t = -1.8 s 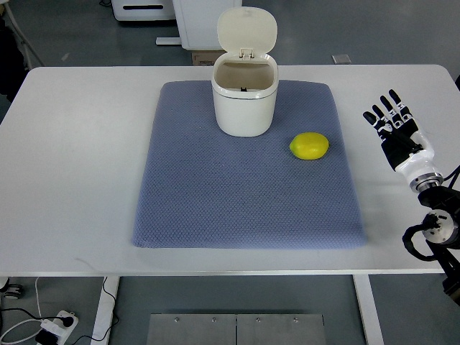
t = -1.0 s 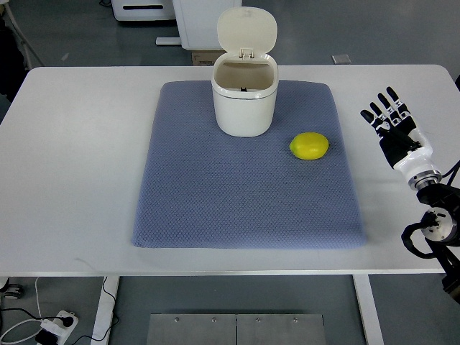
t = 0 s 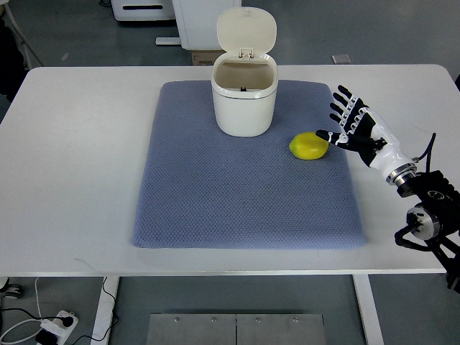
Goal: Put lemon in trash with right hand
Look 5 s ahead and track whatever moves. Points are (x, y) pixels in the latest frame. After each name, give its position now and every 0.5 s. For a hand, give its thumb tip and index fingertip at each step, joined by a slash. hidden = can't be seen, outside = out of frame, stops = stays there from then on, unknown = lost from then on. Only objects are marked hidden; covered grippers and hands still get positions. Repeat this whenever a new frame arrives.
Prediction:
yellow lemon: (309, 146) (307, 147) (303, 147) (303, 147) (303, 147) (303, 147) (303, 148) (303, 148) (304, 150) (303, 149) (309, 122)
black and white robot hand: (317, 133)/(339, 87) (291, 152)/(306, 99) (294, 153)/(310, 100) (295, 157)/(311, 104) (294, 162)/(310, 109) (294, 166)/(309, 114) (295, 164)/(307, 117) (296, 163)/(305, 120) (298, 162)/(302, 128) (298, 156)/(298, 132) (304, 129)/(304, 104)

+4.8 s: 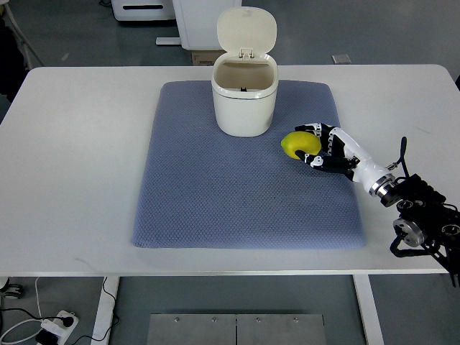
yellow lemon: (301, 145) (320, 91) (303, 61) (293, 59) (277, 61) (266, 58) (255, 62) (249, 67) hidden hidden hidden
black and white robot hand: (296, 152)/(295, 128) (315, 98)/(315, 73) (298, 69)/(296, 42) (287, 67)/(282, 40) (270, 70)/(264, 43) (258, 67)/(254, 42) (245, 71)/(242, 46) (242, 75)/(238, 47) (245, 88)/(243, 36) (281, 86)/(281, 30) (315, 88)/(331, 41)

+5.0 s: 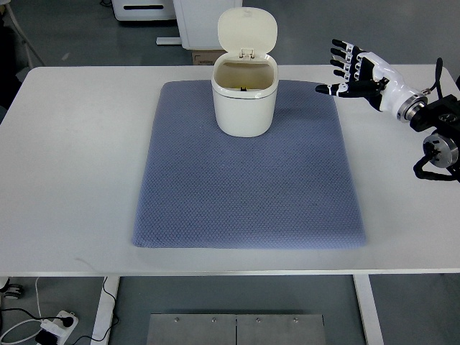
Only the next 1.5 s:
black and white robot hand: (316, 88)/(333, 41) (327, 116)/(345, 78) (337, 115)/(360, 83) (347, 113)/(375, 89)

